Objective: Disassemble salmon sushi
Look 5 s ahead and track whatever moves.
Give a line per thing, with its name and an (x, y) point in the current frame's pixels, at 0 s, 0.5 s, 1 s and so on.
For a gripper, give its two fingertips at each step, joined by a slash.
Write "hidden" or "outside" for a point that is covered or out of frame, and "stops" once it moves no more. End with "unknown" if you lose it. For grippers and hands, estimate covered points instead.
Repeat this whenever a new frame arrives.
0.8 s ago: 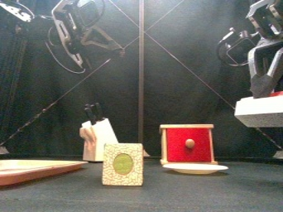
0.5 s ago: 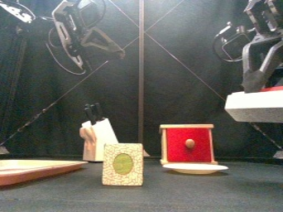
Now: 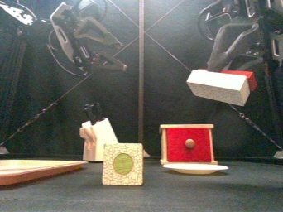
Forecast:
white rice block: (218, 87) (193, 77) (176, 68) (171, 64) (170, 63) (170, 62) (170, 63) (170, 63) (168, 63) (158, 62) (149, 62)
red salmon piece: (227, 81) (202, 71) (185, 62) (181, 58) (180, 57) (180, 57) (180, 57) (180, 57) (179, 57) (180, 61) (183, 65)
left gripper: (121, 45)/(126, 68) (135, 38)/(141, 66) (147, 33)/(153, 65) (158, 37)/(161, 69) (167, 44)/(169, 75) (168, 45)/(170, 76) (168, 47)/(168, 73) (168, 49)/(166, 70) (166, 49)/(164, 69) (157, 48)/(155, 68) (148, 48)/(146, 68)
right gripper: (210, 73)/(216, 77) (188, 62)/(195, 68) (172, 52)/(180, 59) (168, 48)/(176, 55) (167, 47)/(175, 54) (167, 46)/(175, 53) (167, 46)/(175, 53) (167, 46)/(175, 53) (166, 47)/(174, 54) (167, 51)/(175, 57) (169, 56)/(178, 61)

